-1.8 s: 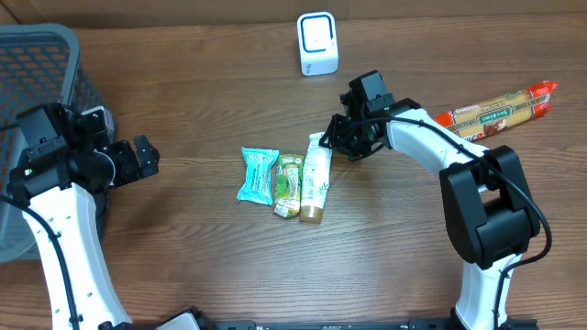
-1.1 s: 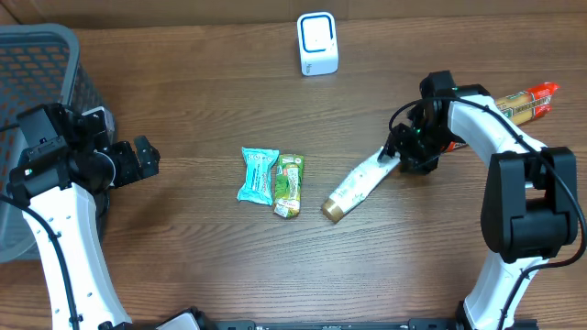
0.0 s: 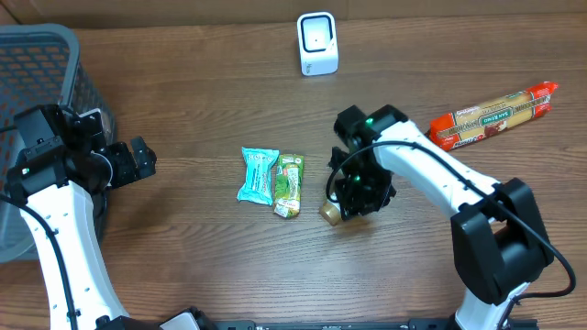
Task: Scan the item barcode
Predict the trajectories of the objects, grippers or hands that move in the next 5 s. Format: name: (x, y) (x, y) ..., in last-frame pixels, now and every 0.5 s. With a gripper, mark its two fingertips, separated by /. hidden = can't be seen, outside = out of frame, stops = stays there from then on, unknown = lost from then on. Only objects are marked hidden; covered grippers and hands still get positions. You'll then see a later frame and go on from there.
white tube with gold cap: (362, 187) (360, 182) (365, 149) (375, 142) (374, 155) (373, 178) (373, 187) (373, 186) (373, 178) (382, 158) (390, 150)
robot's right gripper: (347, 220)/(362, 215) (338, 218)/(352, 209) (341, 160)/(361, 154) (362, 114)/(384, 110) (372, 129)/(392, 129) (374, 169)/(392, 170) (342, 176)/(363, 171) (329, 214)/(347, 205) (322, 179)/(340, 168) (342, 139)/(363, 132) (343, 122)/(371, 117)

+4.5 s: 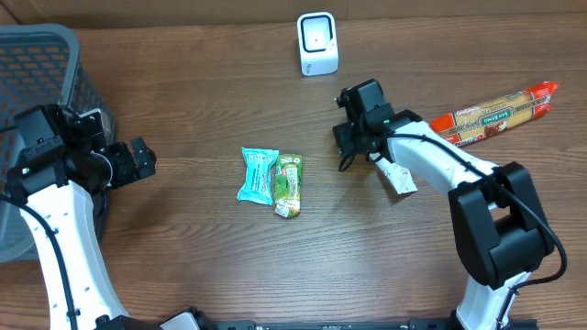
white tube with gold cap: (382, 158) (390, 150) (390, 150) (390, 150) (387, 151) (379, 149) (374, 147) (376, 148) (378, 150) stops
robot's right gripper: (342, 139)/(363, 132) (343, 122)/(371, 117) (384, 141)/(417, 140) (382, 163)/(413, 161) (386, 164)/(394, 164) (382, 162)/(386, 162) (371, 161)/(378, 159) (365, 171)/(386, 165) (387, 123)/(426, 128) (380, 156)/(403, 165) (383, 162)/(386, 163)

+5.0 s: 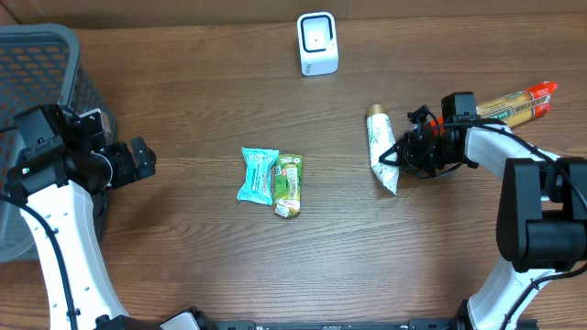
white tube with gold cap: (382, 150) (395, 153) (384, 159) (381, 162) (381, 162) (381, 162) (381, 162) (376, 164) (372, 159) (371, 121) (375, 117)
robot's right gripper: (383, 162)/(386, 163) (397, 166)/(398, 166) (390, 172)/(392, 172) (367, 177)/(392, 169) (355, 137)/(401, 132) (371, 164)/(408, 162) (368, 168)/(395, 165) (368, 173)/(374, 173) (365, 162)/(369, 162) (364, 129)/(367, 126) (366, 127)/(369, 125)

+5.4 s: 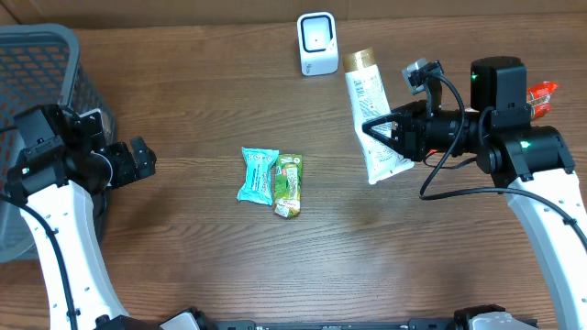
white tube with gold cap: (375, 117) (381, 114) (373, 79) (359, 32) (340, 33) (340, 38) (340, 41) (364, 64) (475, 115) (485, 158) (486, 181)
robot's right gripper: (366, 127)/(369, 125) (369, 125)/(372, 123) (363, 112)/(368, 110) (358, 41)/(363, 39) (345, 32)/(348, 29) (351, 44)/(354, 40) (351, 44)/(353, 41) (354, 60)/(358, 57) (486, 116)/(490, 120) (483, 163)/(485, 168) (474, 157)/(490, 177)

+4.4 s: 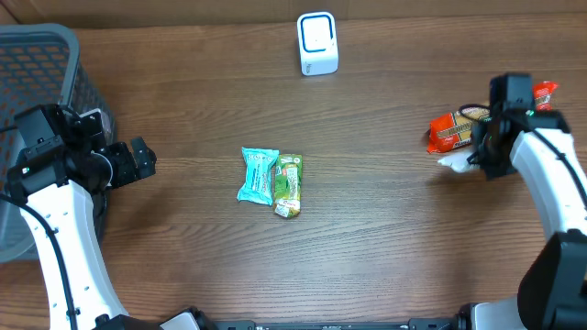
white tube with gold cap: (484, 154) (486, 176) (487, 189) stops
green snack packet: (288, 185) (288, 185) (288, 185) (288, 185) (288, 185) (288, 185) (295, 178) (320, 147) (334, 114) (348, 87) (358, 82)
robot's right gripper: (487, 154)/(489, 159) (479, 158)/(491, 179) (420, 128)/(451, 144) (314, 156)/(346, 155) (286, 185)/(314, 187) (285, 190)/(306, 194) (300, 192)/(301, 192) (324, 148)/(325, 148) (342, 105)/(342, 105) (346, 103)/(346, 103) (349, 109)/(350, 109)

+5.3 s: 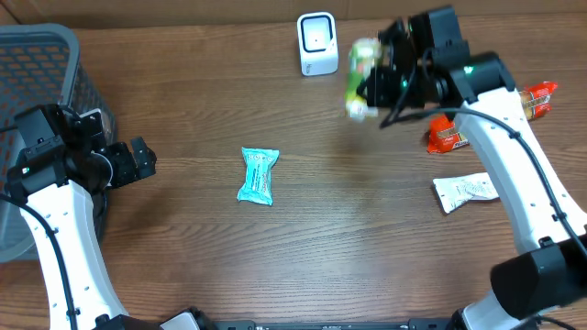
green snack packet: (364, 79) (351, 19) (342, 14) (340, 23) (336, 36) (368, 46) (448, 97) (487, 145) (490, 156) stops
robot's right gripper: (362, 92)/(363, 92) (351, 24)/(352, 24) (353, 23)/(353, 22) (349, 34)/(350, 33) (344, 47)/(345, 46) (351, 42)/(352, 42) (468, 98)/(469, 98) (488, 159)/(489, 160) (475, 146)/(499, 168) (392, 98)/(430, 116) (283, 148)/(316, 151)

